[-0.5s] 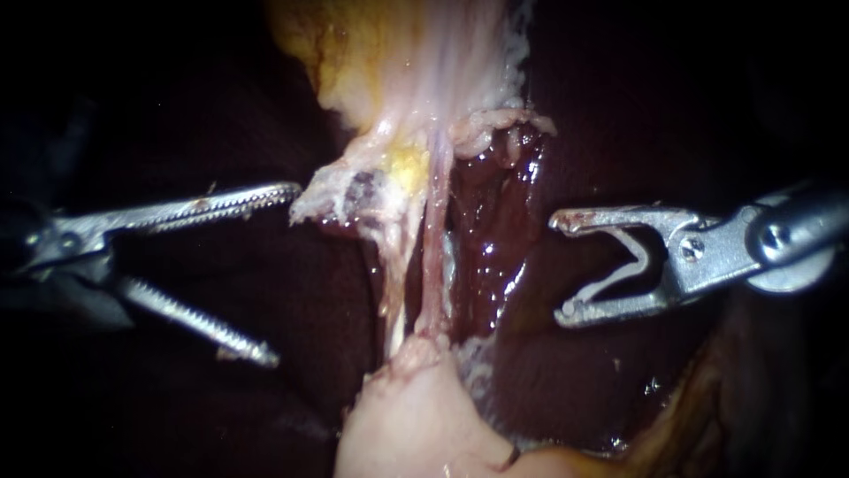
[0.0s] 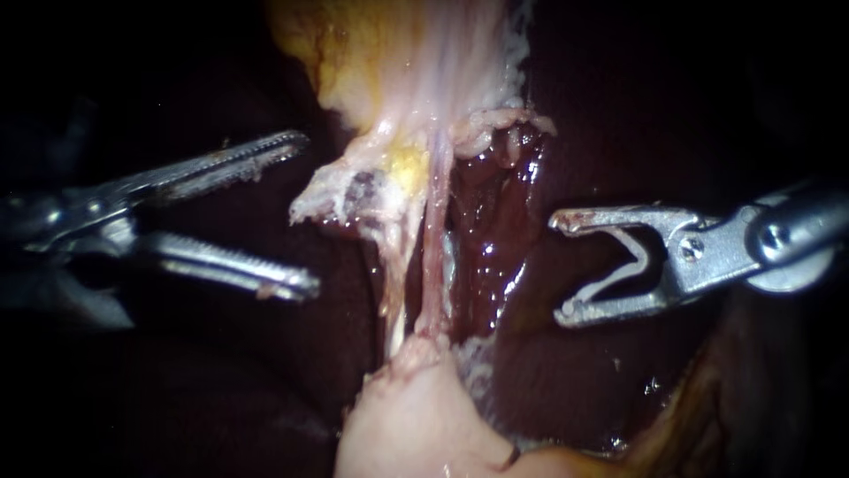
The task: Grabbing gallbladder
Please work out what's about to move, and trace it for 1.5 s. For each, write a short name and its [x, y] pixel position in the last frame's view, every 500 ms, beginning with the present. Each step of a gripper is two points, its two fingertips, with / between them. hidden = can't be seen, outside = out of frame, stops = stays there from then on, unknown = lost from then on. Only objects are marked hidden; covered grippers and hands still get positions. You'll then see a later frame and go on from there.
left gripper: [305, 139]/[317, 288] [340, 149]/[358, 251] [352, 170]/[361, 189] [334, 154]/[341, 165]

